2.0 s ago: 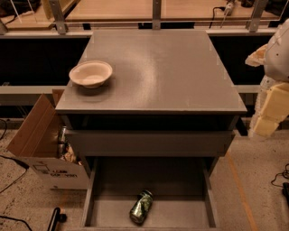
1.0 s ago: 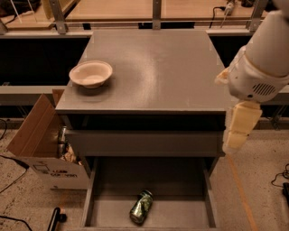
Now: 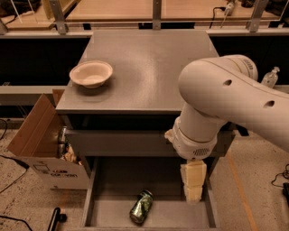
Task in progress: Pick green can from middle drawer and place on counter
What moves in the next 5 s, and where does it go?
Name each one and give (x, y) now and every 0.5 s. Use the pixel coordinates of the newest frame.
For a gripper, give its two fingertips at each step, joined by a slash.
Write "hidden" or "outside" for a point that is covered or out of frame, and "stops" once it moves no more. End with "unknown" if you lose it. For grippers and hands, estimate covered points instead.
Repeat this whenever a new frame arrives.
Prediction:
robot gripper: (165, 136)/(192, 203) (138, 141)/(174, 208) (115, 150)/(161, 216) (100, 161)/(153, 220) (89, 175)/(143, 224) (79, 189)/(133, 228) (74, 195)/(128, 229) (68, 205)/(122, 229) (65, 209)/(120, 229) (86, 208)/(138, 226) (104, 208)/(154, 223)

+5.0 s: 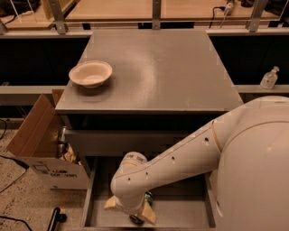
green can: (141, 207) (141, 207) (141, 207) (141, 207) (141, 207) (142, 207) (140, 208) (140, 209) (141, 212) (143, 217) (141, 219)
robot gripper: (104, 208)/(154, 223) (111, 205)/(159, 219) (119, 200)/(165, 213) (124, 198)/(166, 210) (128, 198)/(162, 208) (133, 200)/(156, 206) (132, 199)/(151, 205) (133, 199)/(148, 206) (135, 203)/(146, 209) (137, 209)/(145, 215) (135, 209)/(143, 216)

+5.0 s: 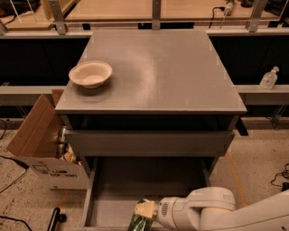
green can: (141, 219) (140, 216) (138, 209) (141, 194) (151, 169) (163, 139) (173, 112) (176, 98) (176, 92) (176, 89) (180, 82)
robot gripper: (135, 209)/(143, 216) (134, 207)/(142, 213) (133, 199)/(140, 205) (137, 184)/(143, 191) (147, 158)/(153, 167) (159, 126)/(166, 137) (169, 99)/(177, 112) (170, 85)/(181, 99) (169, 79)/(182, 94) (170, 75)/(182, 91) (175, 67)/(188, 87)

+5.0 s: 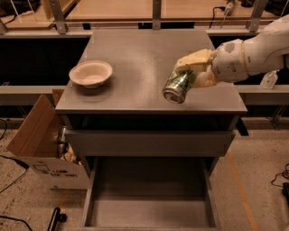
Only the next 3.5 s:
green can: (180, 82) (179, 80) (180, 82) (181, 85) (180, 87) (177, 88) (173, 88) (175, 88)
robot gripper: (175, 67)/(188, 87) (174, 66)/(187, 86) (174, 69)/(188, 88) (174, 73)/(189, 90) (173, 75)/(188, 92) (170, 74)/(190, 95) (163, 65)/(198, 100) (162, 53)/(209, 94)

